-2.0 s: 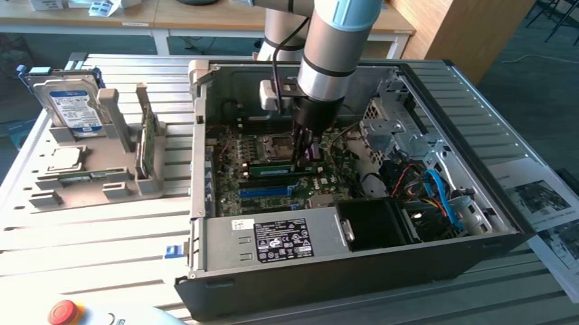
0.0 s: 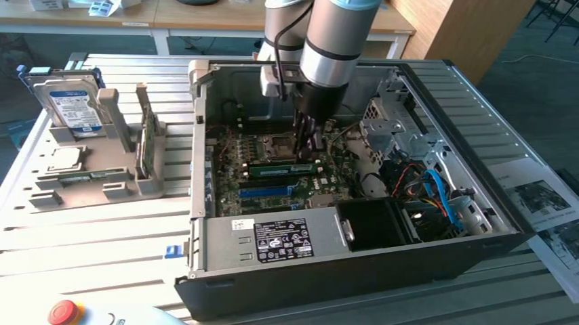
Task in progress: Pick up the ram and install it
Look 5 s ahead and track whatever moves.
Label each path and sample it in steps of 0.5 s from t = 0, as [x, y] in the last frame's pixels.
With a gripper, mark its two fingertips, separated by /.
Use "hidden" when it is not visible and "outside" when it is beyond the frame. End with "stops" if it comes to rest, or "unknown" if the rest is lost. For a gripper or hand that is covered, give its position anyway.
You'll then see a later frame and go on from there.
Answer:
gripper: [297, 154]/[299, 163] [297, 151]/[299, 160] [298, 148]/[300, 157] [299, 145]/[301, 154] [299, 141]/[302, 149] [300, 137]/[302, 146] [301, 134]/[303, 143] [301, 131]/[304, 140] [302, 127]/[304, 136] [303, 124]/[305, 133] [303, 121]/[306, 130]

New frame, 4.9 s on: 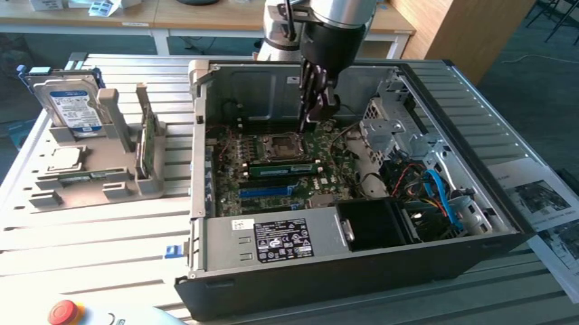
gripper: [303, 121]/[306, 130] [304, 118]/[306, 127] [304, 115]/[307, 124] [305, 112]/[308, 121] stops

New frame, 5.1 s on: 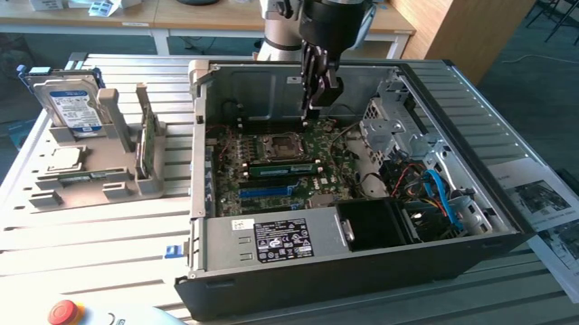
gripper: [306, 110]/[309, 119] [306, 110]/[309, 119] [306, 110]/[309, 118] [308, 114]/[308, 114] [308, 114]/[308, 114] [308, 114]/[308, 114] [311, 114]/[311, 114] [317, 115]/[317, 115] [322, 115]/[322, 116] stops

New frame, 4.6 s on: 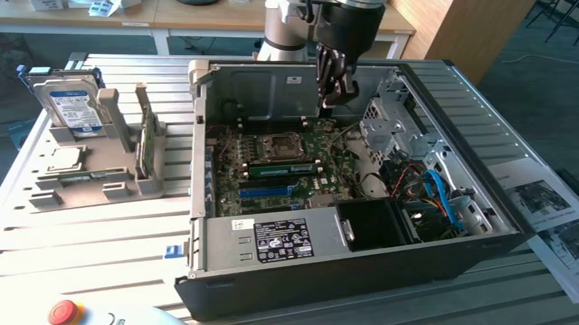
gripper: [322, 117]/[322, 117] [321, 120]/[321, 121] [320, 125]/[320, 125] [319, 128]/[319, 128] [318, 131]/[318, 131] stops

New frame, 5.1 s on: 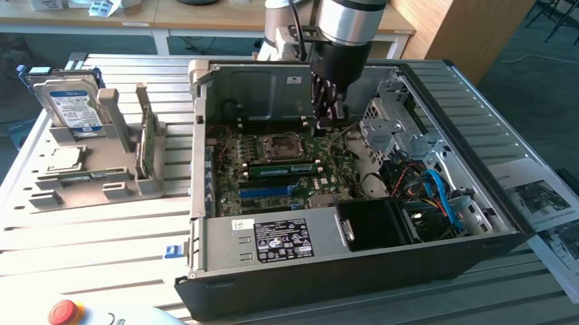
gripper: [316, 135]/[316, 136] [315, 138]/[315, 138] [315, 141]/[315, 141] [314, 143]/[314, 143] [314, 145]/[314, 145] [313, 147]/[313, 147] [312, 150]/[312, 151] [312, 154]/[312, 154] [311, 156]/[311, 156] [310, 158]/[310, 158] [310, 161]/[310, 161]

